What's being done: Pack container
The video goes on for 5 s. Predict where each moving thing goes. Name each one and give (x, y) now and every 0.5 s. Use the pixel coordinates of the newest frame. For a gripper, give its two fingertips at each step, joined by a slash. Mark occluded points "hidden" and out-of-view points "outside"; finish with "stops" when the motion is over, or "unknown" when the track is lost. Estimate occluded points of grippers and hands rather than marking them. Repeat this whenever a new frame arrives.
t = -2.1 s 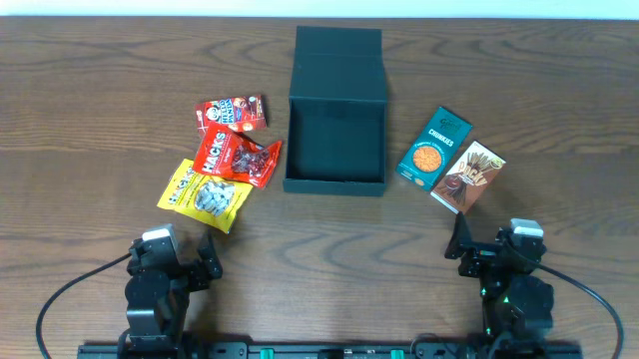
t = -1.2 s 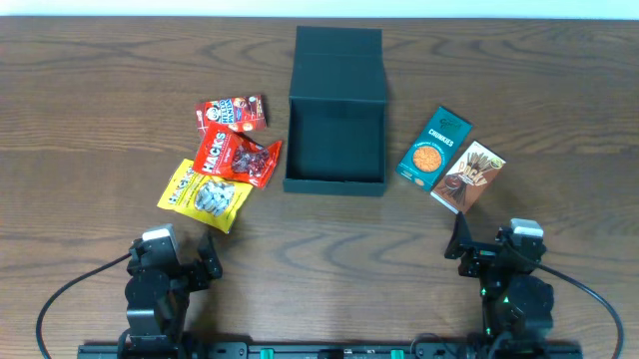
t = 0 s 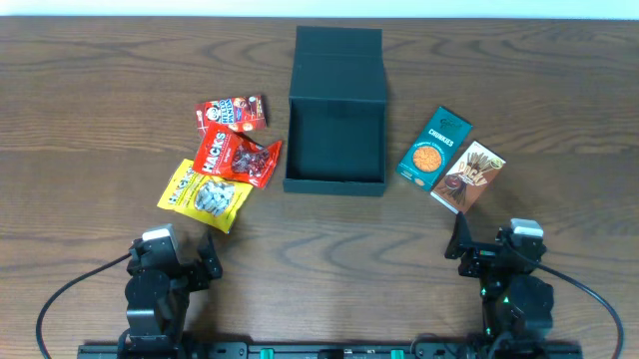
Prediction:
robot's right gripper: (460, 213)/(513, 220) (458, 206)/(507, 213) (428, 214)/(450, 221) (458, 167)/(488, 185) (442, 97)/(475, 116) (417, 117)/(447, 145) (396, 118)/(425, 148) (413, 141)/(441, 178) (421, 126)/(449, 162) (415, 132)/(444, 165) (412, 129)/(443, 159)

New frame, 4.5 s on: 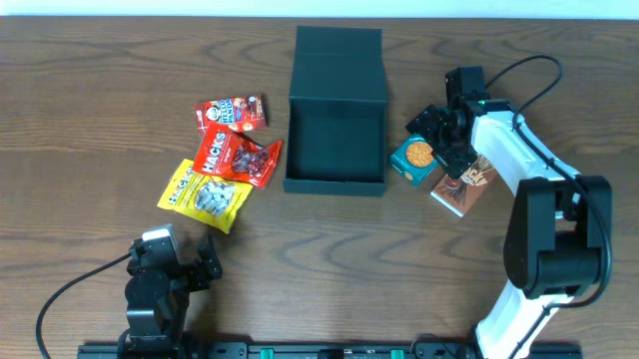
teal Chunkies cookie box: (427, 144) (427, 143) (427, 143) (426, 140) (425, 99) (371, 112) (352, 131) (344, 148) (344, 148) (354, 148) (360, 148)
robot's right gripper: (415, 132)/(444, 165) (412, 129)/(443, 159) (414, 135)/(439, 158) (413, 134)/(436, 156) (415, 89)/(439, 107) (347, 107)/(380, 118) (329, 121)/(375, 130) (335, 122)/(336, 123) (318, 141)/(318, 141) (330, 147)/(330, 147) (337, 147)/(337, 147)

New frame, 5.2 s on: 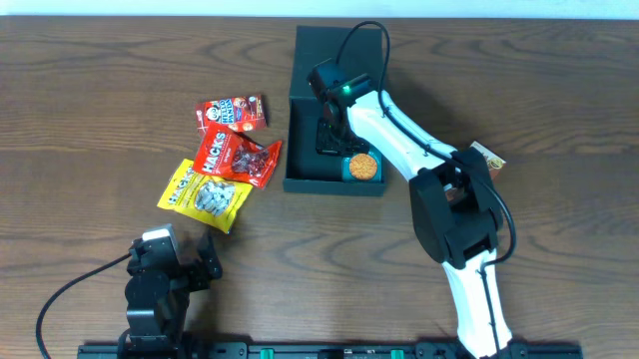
brown Pocky box: (468, 177) (468, 177) (468, 177) (468, 177) (468, 177) (468, 177) (468, 177) (468, 177) (469, 178) (466, 175) (448, 132)
robot's right gripper: (340, 152)/(340, 152) (365, 120)/(365, 120) (437, 132)/(437, 132) (449, 143)/(449, 143) (459, 184)/(459, 184) (445, 176)/(481, 209) (454, 162)/(487, 196) (452, 167)/(484, 200) (451, 166)/(483, 198) (455, 169)/(480, 194) (440, 130)/(463, 150)

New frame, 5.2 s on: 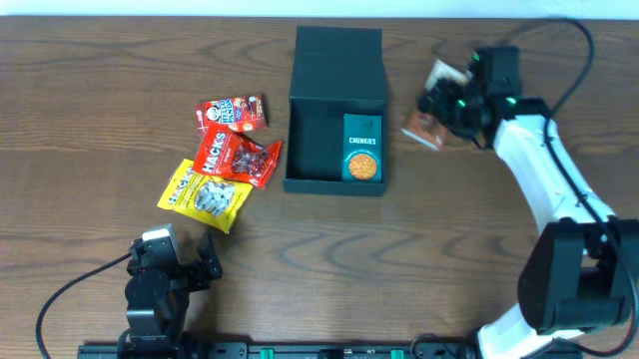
brown Pocky box: (436, 105) (345, 83) (323, 113) (318, 139) (319, 149) stops
robot's left gripper: (161, 240)/(208, 232) (161, 240)/(208, 232) (161, 240)/(208, 232) (161, 241)/(208, 232) (161, 240)/(208, 232) (161, 240)/(208, 232) (161, 240)/(208, 232) (164, 239)/(210, 229) (197, 225)/(217, 208) (180, 173)/(212, 150) (204, 87)/(224, 47)
robot's right gripper: (415, 94)/(442, 111) (324, 86)/(354, 93) (304, 117)/(333, 124) (303, 137)/(335, 145) (305, 132)/(340, 142) (342, 75)/(387, 76) (391, 38)/(438, 33) (382, 53)/(426, 48) (376, 79)/(417, 78) (390, 7)/(434, 3) outside

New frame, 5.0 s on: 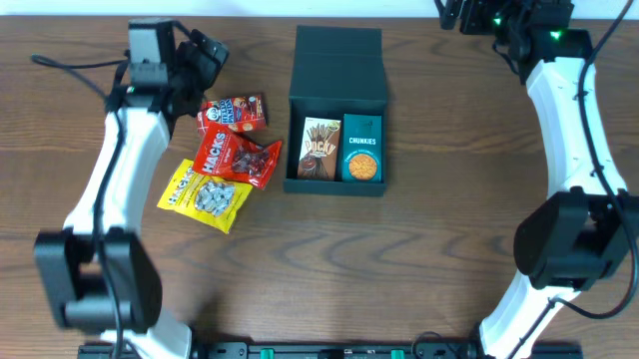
red Hello Panda box: (231, 114) (231, 114) (231, 114) (231, 112) (231, 112) (231, 112) (231, 112) (231, 112) (231, 112) (229, 124) (227, 139)
red Hacks candy bag: (236, 157) (236, 157) (236, 158) (236, 158) (236, 159) (237, 160) (237, 160) (237, 160) (237, 160) (238, 167) (240, 177)
yellow Hacks candy bag: (205, 195) (205, 195) (205, 195) (205, 195) (206, 196) (207, 196) (207, 196) (207, 196) (207, 196) (207, 203) (207, 211)
robot's left gripper: (204, 87)/(224, 47) (235, 123)/(245, 80) (237, 134)/(245, 92) (237, 134)/(239, 93) (227, 133)/(231, 92) (212, 120)/(227, 80) (227, 38)/(236, 30) (234, 51)/(235, 51) (240, 88)/(241, 88) (239, 104)/(239, 104) (237, 118)/(238, 118)
robot's right gripper: outside (444, 2)/(489, 6) (442, 13)/(486, 19) (441, 17)/(485, 22) (441, 17)/(485, 23) (441, 17)/(485, 23) (441, 17)/(485, 24) (441, 19)/(484, 27) stops

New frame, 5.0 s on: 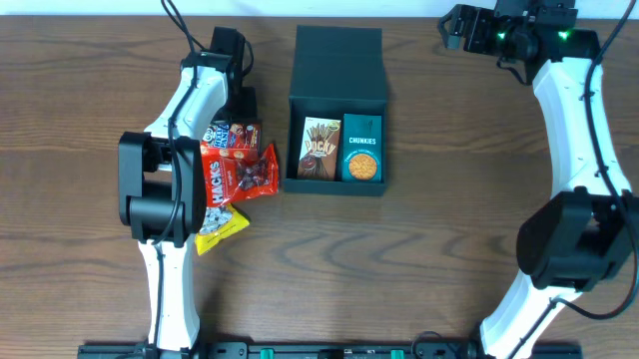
robot's left gripper: (237, 118)/(238, 118) (228, 95)/(239, 86) (248, 108)/(271, 79) (228, 156)/(236, 123) (215, 153)/(218, 111) (214, 155)/(215, 116) (218, 158)/(220, 121) (218, 153)/(222, 117) (216, 153)/(224, 118) (218, 151)/(226, 126) (212, 127)/(227, 103)
robot's right gripper: (440, 23)/(483, 30) (440, 24)/(483, 31) (440, 24)/(483, 32) (439, 31)/(481, 40) (438, 35)/(481, 44) (438, 40)/(480, 48) (438, 40)/(480, 48) stops

